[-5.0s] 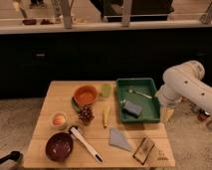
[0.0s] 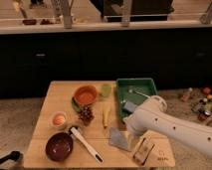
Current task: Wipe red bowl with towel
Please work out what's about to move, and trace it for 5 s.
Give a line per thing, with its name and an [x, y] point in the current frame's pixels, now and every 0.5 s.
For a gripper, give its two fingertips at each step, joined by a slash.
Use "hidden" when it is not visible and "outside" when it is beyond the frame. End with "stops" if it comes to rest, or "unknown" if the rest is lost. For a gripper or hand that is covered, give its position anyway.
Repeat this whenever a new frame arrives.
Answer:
gray folded towel: [119, 140] [118, 138] [117, 137] [117, 135] [116, 134] [115, 132] [115, 131] [114, 129] [113, 127] [113, 126] [112, 124]
robot's right gripper: [130, 148]/[125, 122] [128, 150]/[122, 125] [126, 151]/[120, 127] [125, 152]/[119, 128] [125, 152]/[119, 129] [125, 151]/[120, 131] [125, 150]/[120, 132] [124, 146]/[121, 135] [123, 139]/[122, 138] [122, 136]/[121, 135] [118, 129]/[118, 127]

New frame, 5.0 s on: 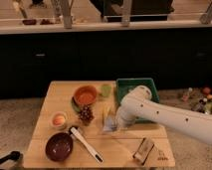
gray folded towel: [112, 124] [108, 121] [105, 117] [101, 114] [97, 111] [94, 107] [90, 104] [86, 100] [83, 97] [79, 93] [76, 90]
robot's right gripper: [118, 129]/[118, 127] [114, 121]/[113, 120] [109, 114]/[109, 113] [104, 109]/[103, 107] [98, 104]/[98, 102] [96, 101]/[96, 100] [90, 96]/[90, 95] [88, 94]/[88, 93] [82, 93]/[82, 91] stops

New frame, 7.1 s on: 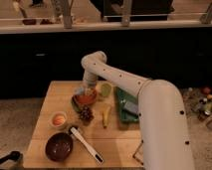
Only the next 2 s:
gray folded towel: [81, 92] [83, 92] [84, 90] [84, 88] [85, 87]
robot's right gripper: [87, 95]/[87, 93] [91, 97]/[91, 96] [88, 95]/[88, 94] [88, 91]/[88, 90] [90, 91]/[90, 90]

